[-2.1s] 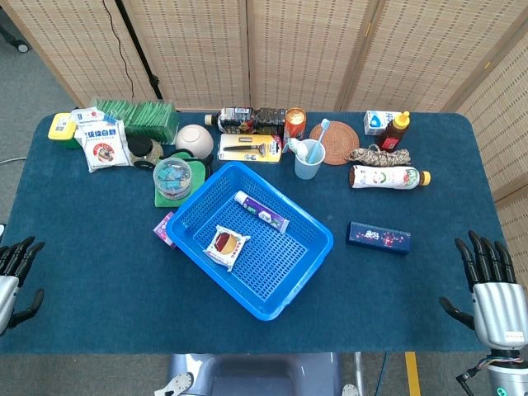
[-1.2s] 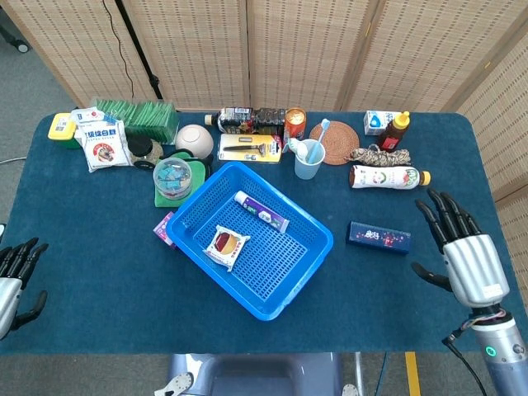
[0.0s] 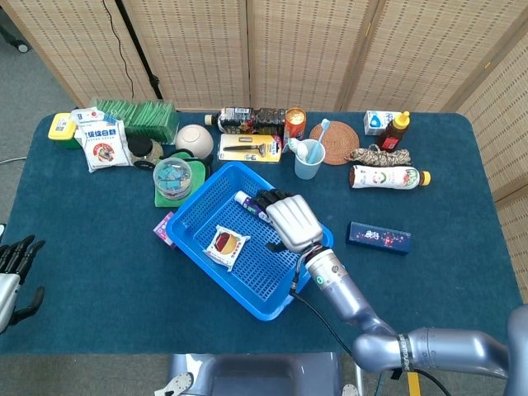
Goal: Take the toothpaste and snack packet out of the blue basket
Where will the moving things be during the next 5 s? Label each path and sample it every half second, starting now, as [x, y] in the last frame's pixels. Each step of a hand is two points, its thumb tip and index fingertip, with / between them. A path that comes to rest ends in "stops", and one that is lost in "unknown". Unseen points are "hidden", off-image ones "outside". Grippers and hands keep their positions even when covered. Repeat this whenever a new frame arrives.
purple toothpaste tube: [262, 211] [262, 211] [262, 211] [262, 211] [262, 212] [259, 217] [255, 227] [254, 229] [254, 229] [253, 233] [264, 219]
right robot hand: [267, 245]/[252, 202] [278, 247]/[265, 208] [275, 250]/[262, 213] [266, 244]/[256, 212] [268, 238]/[257, 212] [265, 238]/[255, 216] [259, 244]/[249, 221] [261, 247]/[249, 211] [260, 242]/[250, 208] [257, 242]/[248, 217] [265, 227]/[259, 203]

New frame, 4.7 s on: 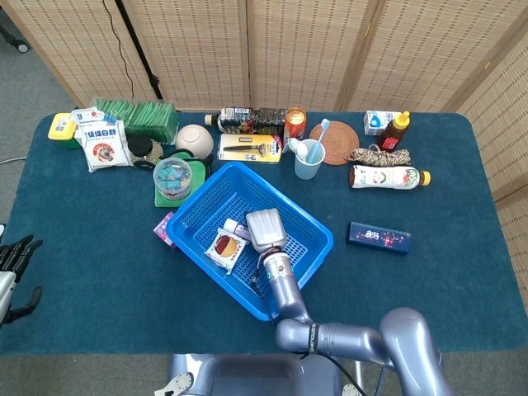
purple toothpaste tube: [252, 236] [272, 208] [361, 184] [393, 203] [365, 216] stops
left robot hand: [39, 288]/[41, 242] [42, 291]/[45, 244] [45, 291]/[49, 245] [47, 293]/[52, 246] [49, 293]/[54, 247] [78, 276]/[90, 231] [122, 270]/[145, 219] [166, 261]/[199, 209] [206, 261]/[243, 214] [224, 269]/[262, 226] [224, 268]/[262, 229]
right robot hand: [256, 243]/[248, 223] [271, 216]/[267, 190] [358, 195]/[360, 167] [399, 211]/[402, 180] [403, 216]/[406, 171] [435, 243]/[452, 186] [439, 271]/[460, 212] [443, 287]/[465, 227] [444, 287]/[468, 226] [446, 285]/[473, 224] [447, 282]/[476, 223]

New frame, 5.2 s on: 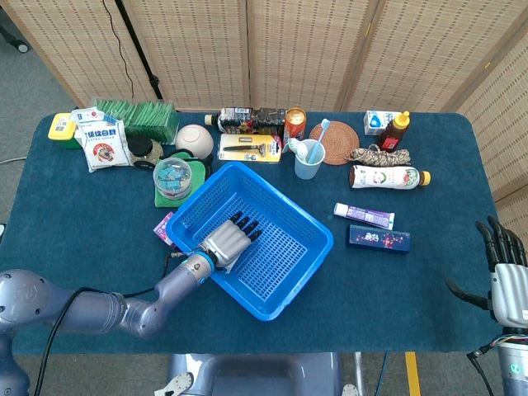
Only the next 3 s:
white snack packet: [228, 249] [227, 249] [227, 240] [206, 215] [149, 209] [133, 254] [145, 254]
left robot hand: [224, 269]/[262, 232] [229, 265]/[256, 234] [231, 254]/[254, 227] [213, 228]/[231, 199] [158, 221]/[169, 195] [143, 270]/[151, 243] [130, 264]/[141, 215]
right robot hand: [447, 281]/[478, 223] [446, 283]/[476, 223] [445, 284]/[475, 223] [445, 285]/[475, 224] [442, 285]/[472, 224] [438, 289]/[464, 227] [439, 289]/[465, 227]

